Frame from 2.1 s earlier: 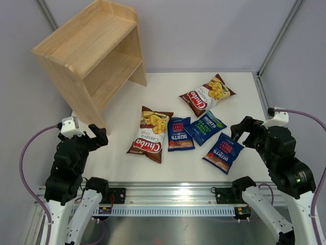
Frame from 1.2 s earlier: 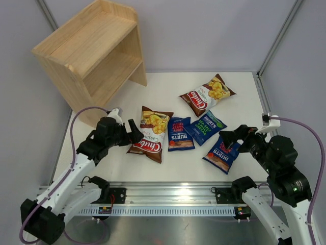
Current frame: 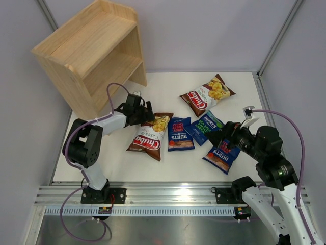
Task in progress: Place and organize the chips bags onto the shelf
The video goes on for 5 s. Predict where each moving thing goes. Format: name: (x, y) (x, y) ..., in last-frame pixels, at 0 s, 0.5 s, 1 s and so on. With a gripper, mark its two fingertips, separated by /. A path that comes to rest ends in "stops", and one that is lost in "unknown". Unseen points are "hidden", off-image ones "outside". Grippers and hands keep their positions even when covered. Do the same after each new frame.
brown Chuba cassava chips bag: (151, 134) (145, 136) (143, 128) (149, 106) (154, 97) (157, 97) (158, 99) (157, 99) (157, 101) (162, 93) (156, 89)
robot's left gripper: (141, 122)/(154, 119) (141, 121)/(143, 120) (138, 115)/(139, 114) (138, 95)/(139, 94) (140, 88)/(139, 86) (138, 89)/(137, 88) (136, 97)/(135, 96) (133, 102)/(132, 101) (127, 110)/(123, 100) (110, 116)/(114, 105) (71, 108)/(90, 101)
robot's right gripper: (205, 133)/(218, 131) (202, 133)/(213, 132) (188, 134)/(196, 135) (173, 134)/(178, 132) (164, 136)/(167, 126) (160, 129)/(167, 118) (165, 123)/(171, 110) (166, 116)/(171, 107) (168, 118)/(172, 111) (172, 110)/(176, 106) (166, 98)/(169, 100)

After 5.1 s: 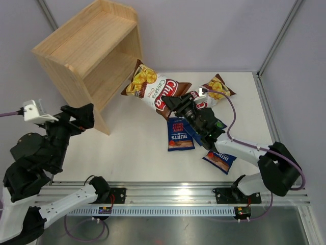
brown Chuba cassava chips bag: (154, 88) (134, 74) (110, 81) (101, 84) (97, 85) (96, 86) (100, 87) (103, 88) stops
robot's left gripper: (71, 110)/(92, 104) (65, 122)/(86, 115) (54, 128)/(74, 119) (51, 132)/(70, 120) (50, 133)/(68, 120) (49, 133)/(68, 120) (49, 133)/(68, 120) (51, 132)/(70, 120) (74, 117)/(94, 112) (143, 99)/(160, 103) (179, 76)/(195, 82)
robot's right gripper: (163, 97)/(167, 99) (144, 82)/(147, 86) (116, 85)/(120, 89) (107, 89)/(111, 93) (101, 91)/(106, 95) (97, 92)/(106, 97) (101, 95)/(114, 98) (121, 94)/(134, 98) (178, 91)/(193, 98) (214, 119)/(231, 122) (225, 130)/(241, 132)

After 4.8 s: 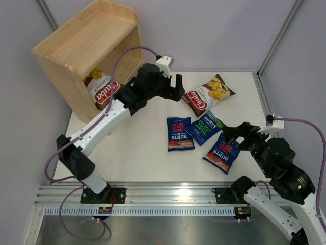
brown Chuba cassava chips bag: (207, 95) (207, 95) (207, 95) (207, 95) (208, 95) (207, 94) (194, 90) (186, 87) (185, 86) (188, 84) (190, 86)
blue Burts sea salt and vinegar bag: (205, 128) (205, 128) (205, 128) (205, 128) (208, 129) (212, 130) stops
robot's left gripper: (167, 86)/(184, 91) (187, 75)/(202, 80) (184, 84)/(196, 86) (185, 93)/(197, 93) (187, 100)/(196, 99) (192, 106)/(194, 106) (191, 100)/(191, 100) (188, 88)/(188, 88) (189, 92)/(189, 92) (195, 93)/(195, 93) (201, 99)/(201, 99)
robot's right gripper: (223, 127)/(240, 129) (225, 133)/(241, 134) (219, 138)/(234, 137) (220, 140)/(234, 139) (220, 141)/(234, 139) (220, 141)/(234, 140) (215, 135)/(230, 136) (206, 111)/(222, 118) (212, 95)/(215, 109) (211, 87)/(209, 100) (208, 88)/(205, 102)

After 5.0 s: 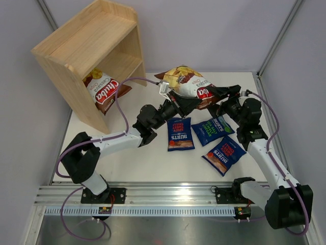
brown Chuba cassava chips bag: (190, 86) (195, 85) (192, 85) (175, 73) (152, 65) (139, 64) (130, 61) (123, 61) stops
robot's left gripper: (201, 99)/(201, 99) (196, 102)/(203, 109) (158, 109)/(175, 112) (104, 114)/(126, 114) (80, 121)/(103, 118) (75, 124)/(97, 119) (77, 123)/(99, 118) (79, 123)/(100, 118) (80, 123)/(102, 118) stops
robot's right gripper: (207, 88)/(205, 102) (210, 89)/(208, 94) (207, 88)/(206, 92) (188, 75)/(188, 79) (163, 65)/(164, 69) (151, 64)/(153, 68) (140, 59)/(142, 62) (133, 61)/(135, 65) (134, 63)/(142, 71) (138, 67)/(145, 73) (138, 64)/(141, 67)

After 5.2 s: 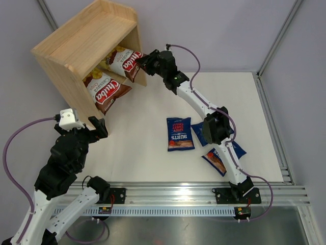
blue Burts sweet chilli bag: (180, 134) (180, 134) (180, 134) (180, 134) (180, 134) (180, 134) (181, 134) (181, 134) (182, 134) (174, 135) (174, 145)
robot's left gripper: (82, 123)/(103, 119) (82, 123)/(103, 119) (81, 124)/(102, 119) (81, 123)/(102, 118) (108, 118)/(127, 118) (160, 124)/(178, 127) (165, 124)/(179, 122) (165, 127)/(175, 124) (171, 127)/(174, 127) (171, 124)/(171, 124) (178, 135)/(178, 135)
robot's right gripper: (136, 61)/(139, 64) (134, 63)/(136, 67) (135, 66)/(142, 75) (142, 60)/(151, 71) (187, 83)/(200, 88) (210, 117)/(226, 118) (211, 130)/(226, 129) (207, 133)/(222, 132) (208, 133)/(222, 132) (207, 133)/(221, 132) (196, 144)/(206, 138)

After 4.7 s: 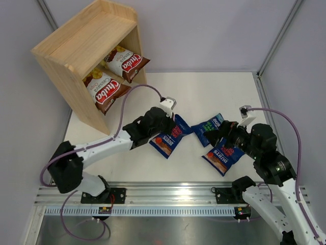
blue Burts sweet chilli bag: (171, 136) (174, 148) (175, 150) (176, 151) (177, 143) (175, 136) (172, 139) (172, 144) (171, 141) (171, 138) (166, 117)
robot's left gripper: (175, 124)/(175, 124) (180, 142)/(180, 142) (179, 147)/(179, 147) (179, 142)/(179, 142) (156, 118)/(171, 131) (145, 136)/(154, 151) (155, 145)/(156, 149) (154, 151)/(154, 151) (147, 149)/(147, 150) (152, 148)/(152, 148) (107, 111)/(119, 114)
robot's right gripper: (204, 133)/(218, 132) (193, 149)/(200, 142) (185, 156)/(190, 148) (185, 156)/(186, 153) (185, 147)/(185, 147) (187, 141)/(187, 140) (183, 145)/(183, 144) (184, 151)/(184, 150) (189, 153)/(189, 149) (183, 145)/(183, 144) (179, 126)/(179, 126)

